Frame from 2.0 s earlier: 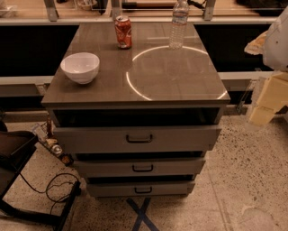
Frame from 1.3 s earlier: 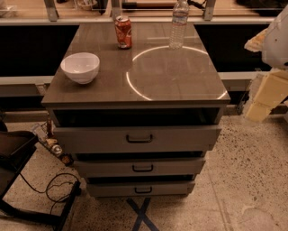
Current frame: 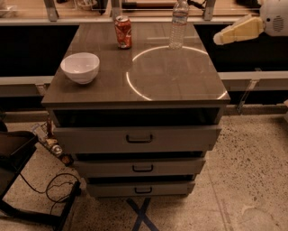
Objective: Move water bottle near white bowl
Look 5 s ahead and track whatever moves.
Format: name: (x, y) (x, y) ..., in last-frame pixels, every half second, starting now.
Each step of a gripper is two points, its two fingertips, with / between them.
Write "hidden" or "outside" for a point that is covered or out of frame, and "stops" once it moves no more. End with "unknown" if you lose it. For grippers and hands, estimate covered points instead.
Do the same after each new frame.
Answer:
robot gripper: (217, 40)/(224, 32) (207, 33)/(214, 25) (202, 33)/(209, 25) (186, 34)/(194, 27) (181, 37)/(189, 31) (178, 40)/(185, 34) (174, 41)/(181, 35) (173, 34)/(181, 27) (169, 32)/(179, 25) (162, 30)/(175, 23) (160, 29)/(172, 23)

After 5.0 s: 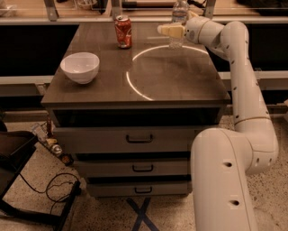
clear plastic water bottle: (179, 24) (168, 25) (169, 25) (171, 23) (175, 17) (185, 6) (195, 0) (202, 0) (208, 0) (211, 0) (213, 0)
robot gripper: (160, 29)/(172, 23) (164, 28)/(171, 22) (167, 29)/(174, 23) (171, 28)/(177, 21) (174, 22)/(180, 16) (185, 10)/(191, 6) (194, 0)/(201, 0) (202, 0)/(208, 0) (208, 0)/(214, 0) (211, 0)/(217, 0) (213, 0)/(219, 0)

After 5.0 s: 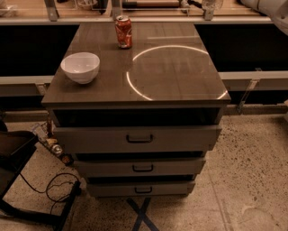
clear plastic water bottle: (213, 0) (207, 0) (199, 0) (184, 13) (169, 25) (154, 37) (141, 50) (132, 54) (126, 50) (123, 49) (120, 50)
robot gripper: (213, 0)/(219, 0) (206, 0)/(213, 0) (199, 2)/(205, 0) (183, 16)/(190, 12) (168, 30)/(175, 24) (153, 44)/(161, 37) (141, 57)/(149, 50) (133, 62)/(141, 54) (126, 58)/(134, 50) (123, 57)/(131, 49) (120, 59)/(128, 51)

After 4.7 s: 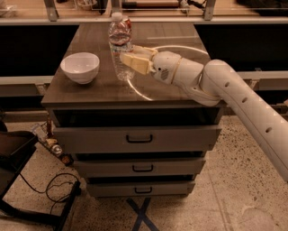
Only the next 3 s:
clear plastic water bottle: (122, 48) (119, 51) (116, 55) (115, 58) stops
robot gripper: (122, 57)/(130, 49) (119, 60)/(127, 52) (117, 63)/(124, 55) (116, 66)/(123, 58) (117, 68)/(124, 60) stops

